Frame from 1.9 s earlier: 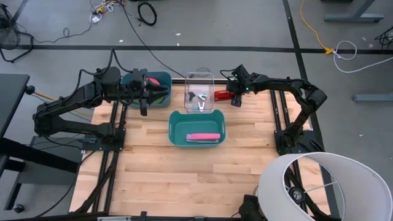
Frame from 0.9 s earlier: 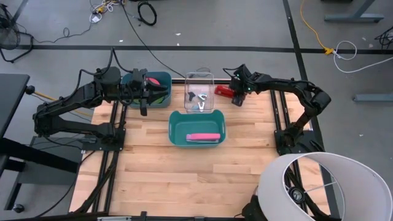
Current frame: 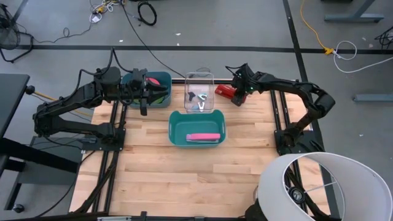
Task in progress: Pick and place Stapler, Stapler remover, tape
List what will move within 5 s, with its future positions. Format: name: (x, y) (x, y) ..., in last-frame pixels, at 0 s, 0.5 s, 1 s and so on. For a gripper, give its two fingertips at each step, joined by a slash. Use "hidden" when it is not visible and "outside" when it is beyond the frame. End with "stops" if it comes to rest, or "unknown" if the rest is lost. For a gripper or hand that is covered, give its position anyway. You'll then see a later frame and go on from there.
robot's right gripper: (234, 95)/(236, 92) (234, 90)/(236, 87) (234, 90)/(236, 86) (236, 93)/(238, 90) (234, 96)/(236, 93) (233, 101)/(235, 98) (231, 104)/(236, 96) (232, 107)/(237, 99) (233, 105)/(236, 101) (232, 104)/(235, 99) (230, 104)/(233, 99)

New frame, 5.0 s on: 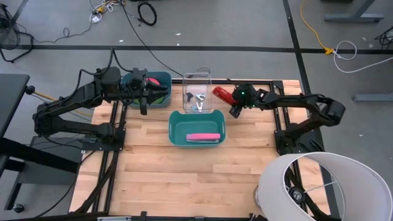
red stapler: (227, 97) (224, 98) (222, 99) (217, 100) (204, 108) (198, 117) (197, 122) (197, 120) (195, 119) (196, 123) (197, 125)
robot's right gripper: (230, 104)/(233, 99) (235, 104)/(239, 99) (227, 105)/(230, 100) (220, 108)/(223, 102) (208, 115)/(209, 107) (201, 122)/(201, 115) (205, 127)/(205, 120) (205, 126)/(205, 119) (204, 123)/(204, 116) (203, 128)/(204, 121) (204, 130)/(204, 122)

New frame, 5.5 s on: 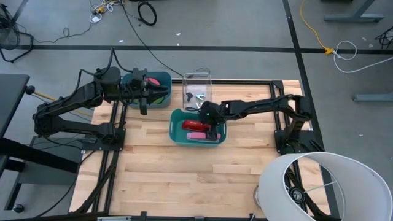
robot's right gripper: (204, 130)/(204, 119) (203, 122)/(204, 114) (202, 119)/(202, 115) (197, 119)/(197, 117) (189, 116)/(189, 116) (197, 119)/(197, 119) (219, 125)/(219, 125) (231, 127)/(231, 127) (237, 130)/(237, 130) (240, 130)/(240, 130) (243, 131)/(243, 131)

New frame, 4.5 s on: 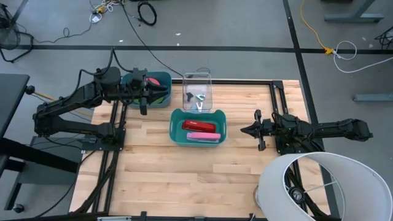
robot's left gripper: (168, 89)/(168, 92) (168, 89)/(168, 92) (168, 89)/(168, 92) (168, 89)/(168, 92) (168, 89)/(168, 92) (168, 89)/(168, 92) (168, 89)/(168, 92) (168, 89)/(169, 93) (156, 101)/(155, 105) (139, 109)/(137, 113) (139, 117)/(137, 121)

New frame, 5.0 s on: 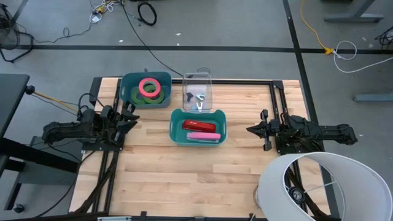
robot's left gripper: (139, 117)/(137, 121) (141, 120)/(140, 124) (152, 127)/(151, 131) (154, 130)/(153, 134) stops

